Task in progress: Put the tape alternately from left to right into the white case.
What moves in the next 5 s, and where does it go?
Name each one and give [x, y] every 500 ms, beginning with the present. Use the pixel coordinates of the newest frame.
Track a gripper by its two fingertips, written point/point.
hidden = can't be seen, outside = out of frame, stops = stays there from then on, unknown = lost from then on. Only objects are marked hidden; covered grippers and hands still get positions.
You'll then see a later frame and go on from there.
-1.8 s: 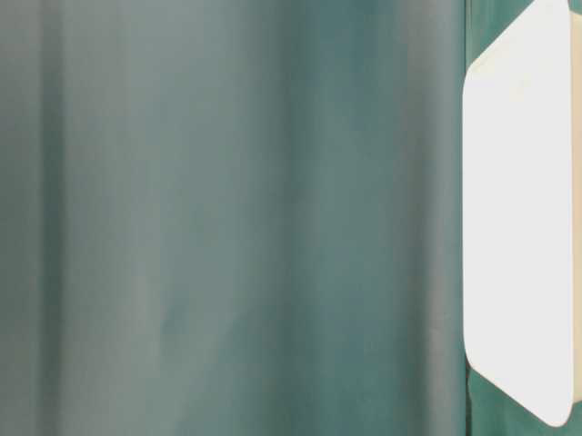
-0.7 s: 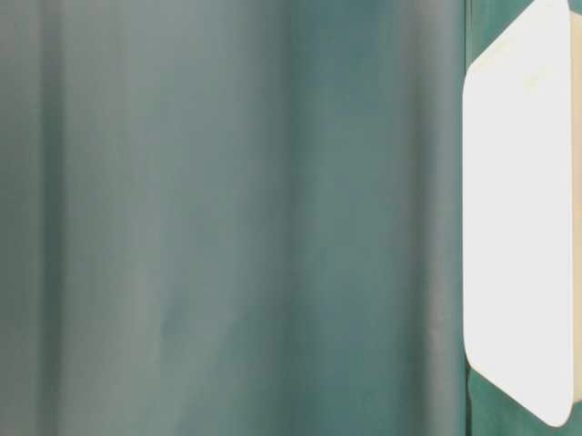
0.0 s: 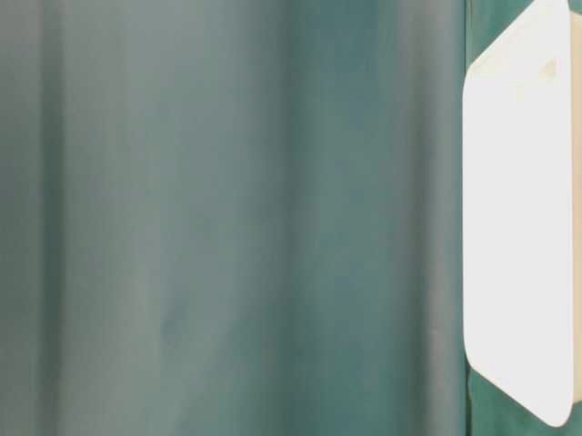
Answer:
robot's right gripper: outside outside/[363, 27] [435, 15]/[417, 49] [478, 17]/[450, 54] outside/[502, 11] outside outside outside outside outside outside

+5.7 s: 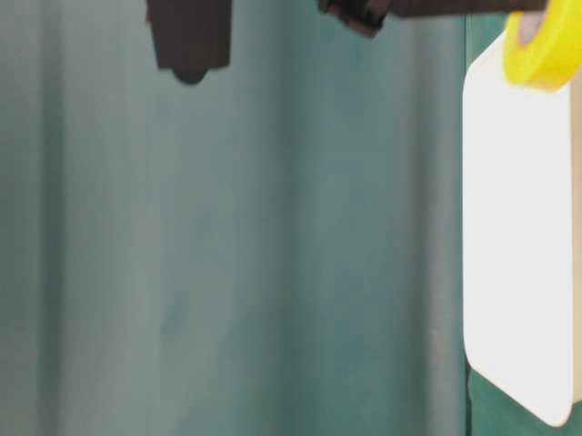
yellow tape roll: [545, 35] [499, 83] [507, 110] [521, 109] [525, 99] [551, 98] stops
robot's right gripper: outside/[561, 24] [512, 100]/[496, 105] [530, 131]/[515, 131] [542, 127]/[526, 127] [546, 117]/[530, 117] [544, 120]/[507, 119] [504, 128]/[470, 129] [523, 105]/[480, 124] [578, 58]/[522, 94] [579, 57]/[525, 92] outside/[527, 89]

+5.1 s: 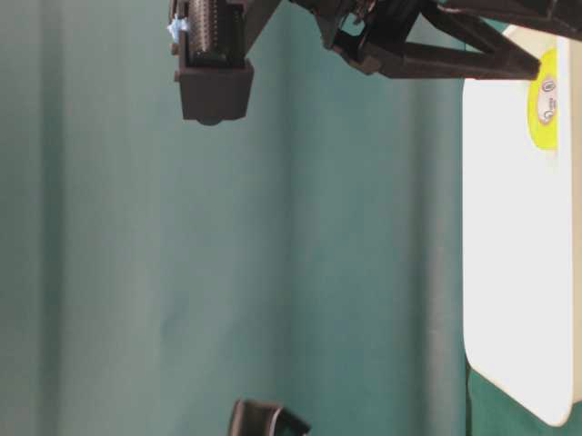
white tape roll: hidden hidden hidden hidden hidden hidden hidden [573, 380] [543, 376] [489, 346] [506, 326]
robot's left gripper: outside outside outside outside outside outside outside outside [537, 400]/[539, 395] [466, 354]/[467, 351] [489, 328]/[491, 326]
robot's right gripper: outside/[528, 88] outside/[532, 84] outside/[538, 78] outside/[545, 76] outside/[551, 74] outside/[550, 76] outside/[550, 76] outside/[550, 76] outside/[550, 76] outside/[550, 76] outside/[548, 80]

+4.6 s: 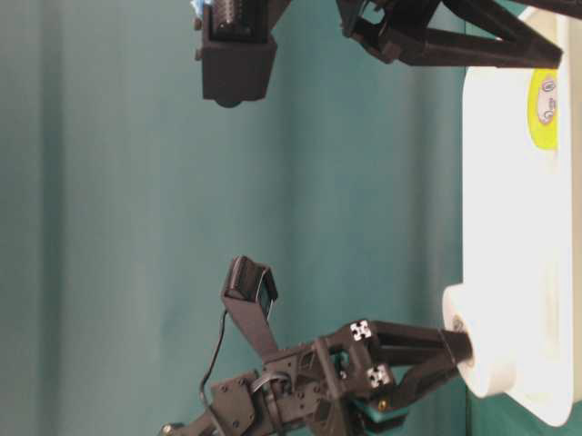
white tape roll: [479, 340] [511, 323] [522, 319] [554, 308] stops
robot's left gripper: [466, 348]/[468, 345] [492, 327]/[494, 324] [501, 322]/[505, 319] [494, 331]/[515, 314] [478, 331]/[499, 317] [479, 347]/[506, 352] [528, 394]/[569, 422] [535, 416]/outside [522, 418]/outside stops
robot's right gripper: outside/[550, 77] outside/[549, 80] outside/[551, 81] outside/[551, 81] outside/[550, 81] outside/[551, 81] outside/[548, 85] outside/[546, 90] outside/[546, 90] outside/[549, 91] outside

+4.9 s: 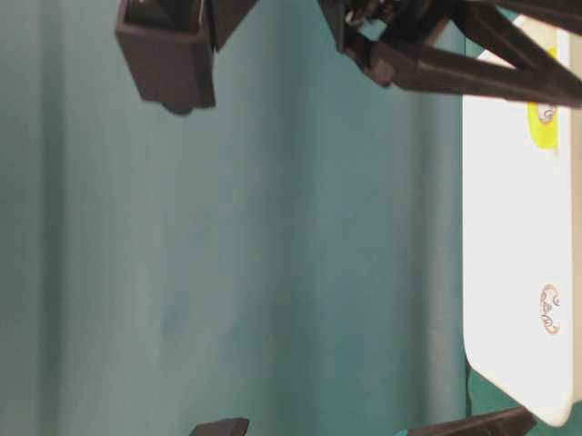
red tape roll: hidden hidden hidden hidden hidden hidden hidden hidden [550, 199] [484, 161] [452, 142]
robot's left gripper: [522, 418]/outside [524, 420]/outside [531, 427]/outside [531, 428]/outside [532, 428]/outside [531, 428]/outside [536, 433]/outside [536, 433]/outside [537, 434]/outside outside outside
robot's right gripper: outside/[578, 114] outside outside outside outside outside outside outside [548, 246]/[522, 243] [456, 180]/[444, 174] [433, 163]/[425, 154]

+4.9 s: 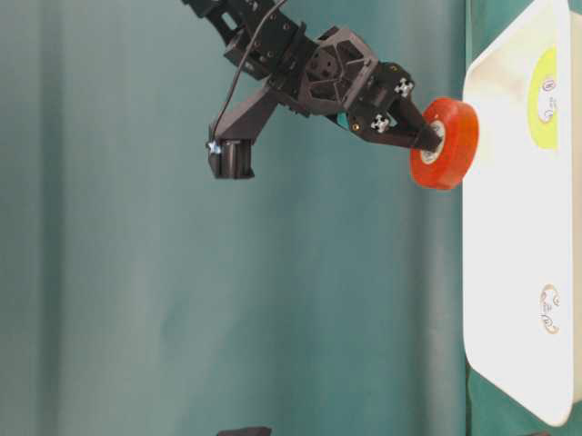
red tape roll: [444, 144] [484, 137] [499, 121] [519, 120] stops
robot's right gripper: [430, 162]/[422, 153] [469, 154]/[461, 146] [485, 140]/[475, 131] [494, 145]/[468, 122] [480, 141]/[457, 120] [447, 153]/[425, 137] [454, 148]/[427, 145] [494, 130]/[455, 144] [532, 103]/[490, 126] stops

